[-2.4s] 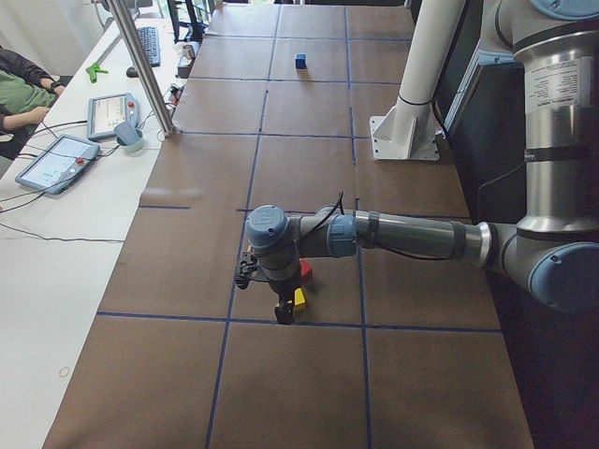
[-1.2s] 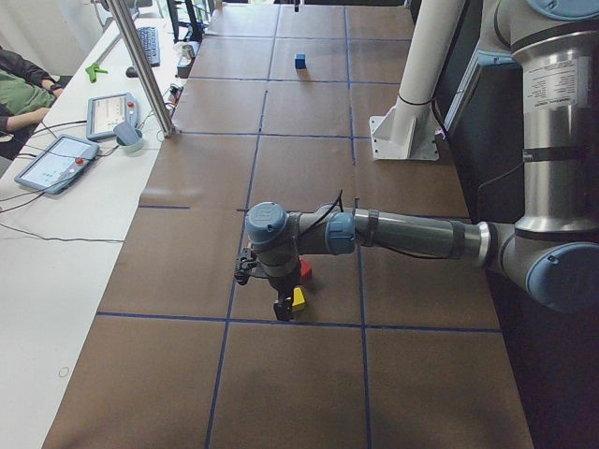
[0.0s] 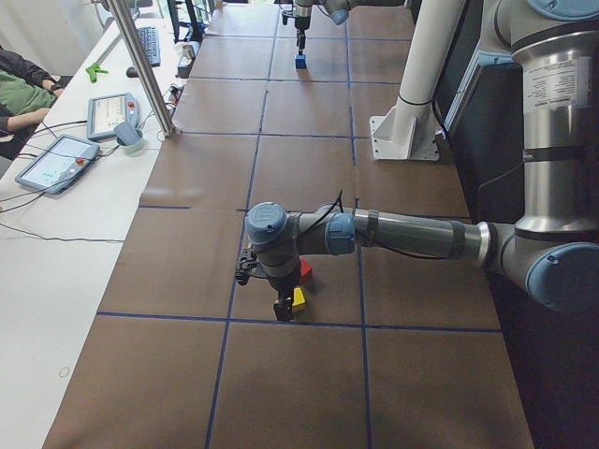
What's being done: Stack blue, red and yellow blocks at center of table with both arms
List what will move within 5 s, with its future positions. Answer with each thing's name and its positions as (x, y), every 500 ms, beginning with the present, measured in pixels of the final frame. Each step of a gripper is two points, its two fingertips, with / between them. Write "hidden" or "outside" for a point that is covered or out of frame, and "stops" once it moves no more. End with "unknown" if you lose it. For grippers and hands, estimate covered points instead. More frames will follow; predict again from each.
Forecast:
blue block: (300, 62) (300, 62) (298, 64) (295, 67) (291, 70) (290, 100) (291, 120) (293, 131) stops
robot's left gripper: (290, 317)/(297, 286) (291, 317)/(298, 286) (291, 317)/(298, 286) (291, 317)/(298, 287) (291, 317)/(298, 286) (291, 316)/(298, 285) (291, 316)/(298, 285) (291, 316)/(298, 285) (291, 316)/(298, 285) (291, 315)/(298, 285) (284, 307)/(292, 277)
robot's right gripper: (298, 54)/(297, 45) (300, 59)/(298, 50) (301, 65)/(299, 55) (300, 65)/(298, 59) (291, 73)/(289, 68) (288, 110)/(288, 103) (292, 134)/(292, 126) (292, 137)/(293, 129) (292, 139)/(294, 129) (284, 131)/(286, 119) (270, 91)/(270, 78)

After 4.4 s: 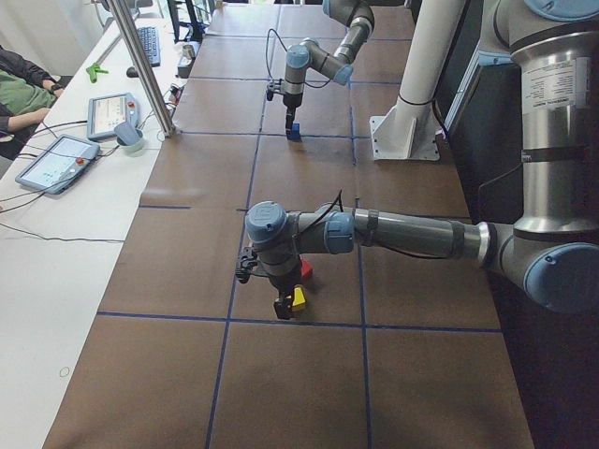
robot's left gripper: (291, 316)/(298, 285) (288, 311)/(296, 281) (264, 288)/(275, 260) (251, 279)/(266, 252) (254, 273)/(271, 249) (269, 280)/(285, 256) (276, 279)/(292, 257) (282, 279)/(299, 258) (288, 277)/(305, 257) (294, 281)/(311, 261) (298, 277)/(308, 265)
robot's right gripper: (288, 136)/(290, 122) (273, 103)/(273, 90) (269, 48)/(264, 38) (295, 6)/outside outside stops

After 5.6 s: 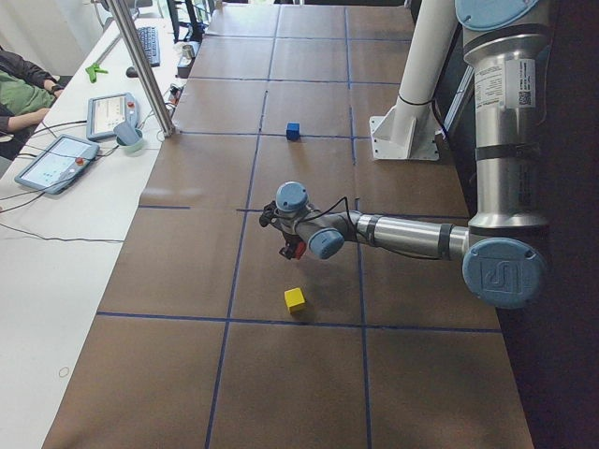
red block: (296, 248) (293, 203) (289, 158) (289, 138) (291, 131) (292, 124) (293, 122) (293, 122) (294, 122) (294, 123) hidden
robot's left gripper: (293, 258)/(302, 246) (280, 222)/(285, 209) (282, 169)/(284, 158) (292, 128)/(293, 119) (294, 124)/(294, 116) (293, 128)/(295, 120) (293, 127)/(295, 120) (293, 127)/(295, 120) (294, 128)/(296, 119) (291, 125)/(294, 114) (280, 134)/(284, 119)

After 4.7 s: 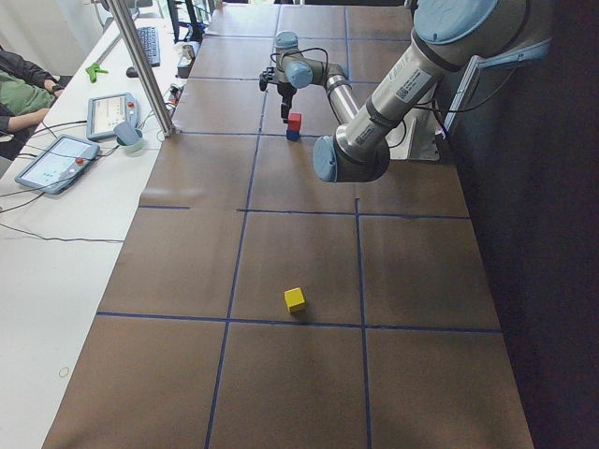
yellow block: (295, 299) (295, 299) (295, 299) (295, 299) (295, 299) (295, 300) (295, 301) (293, 284) (291, 264) (289, 227) (287, 146)
robot's left gripper: (286, 124)/(289, 110) (277, 152)/(282, 135) (280, 214)/(284, 194) (302, 281)/(301, 256) (306, 306)/(301, 279) (302, 309)/(297, 282) (298, 313)/(293, 286) (298, 313)/(294, 294) (294, 297)/(292, 281) (288, 227)/(289, 213) (286, 148)/(289, 137)

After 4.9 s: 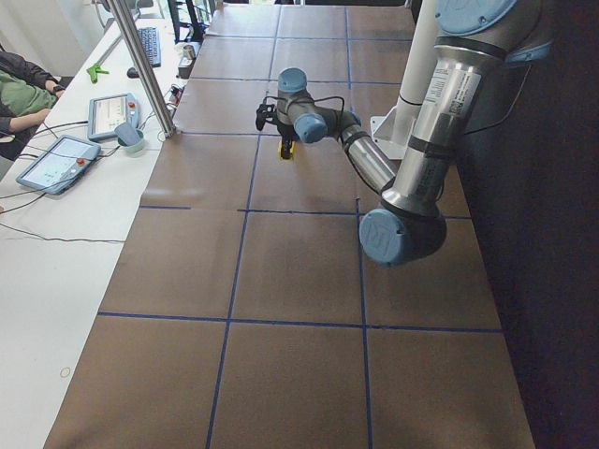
yellow block: (286, 150) (287, 134) (288, 119) (290, 109) (293, 111) stops
robot's left gripper: (284, 162)/(286, 150) (286, 122)/(289, 112) (285, 114)/(286, 106) (290, 116)/(291, 108) (292, 118)/(294, 110) (293, 119)/(294, 111) (293, 117)/(295, 106) (287, 113)/(290, 98) (272, 143)/(279, 127) (259, 200)/(268, 178) (268, 273)/(278, 245)

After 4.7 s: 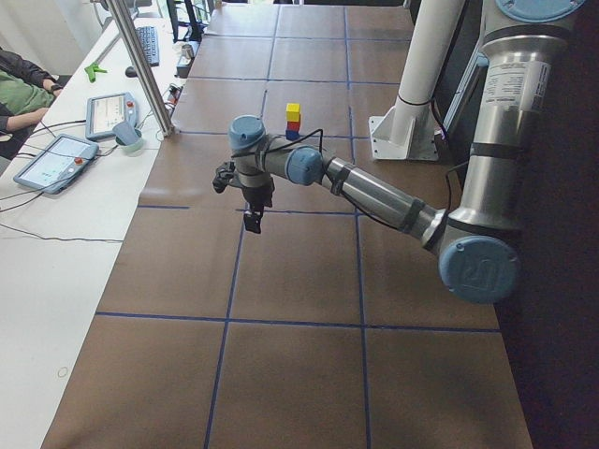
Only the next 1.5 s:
robot's left gripper: (259, 232)/(269, 208) (279, 298)/(287, 267) (298, 320)/(302, 288) (294, 319)/(299, 286)

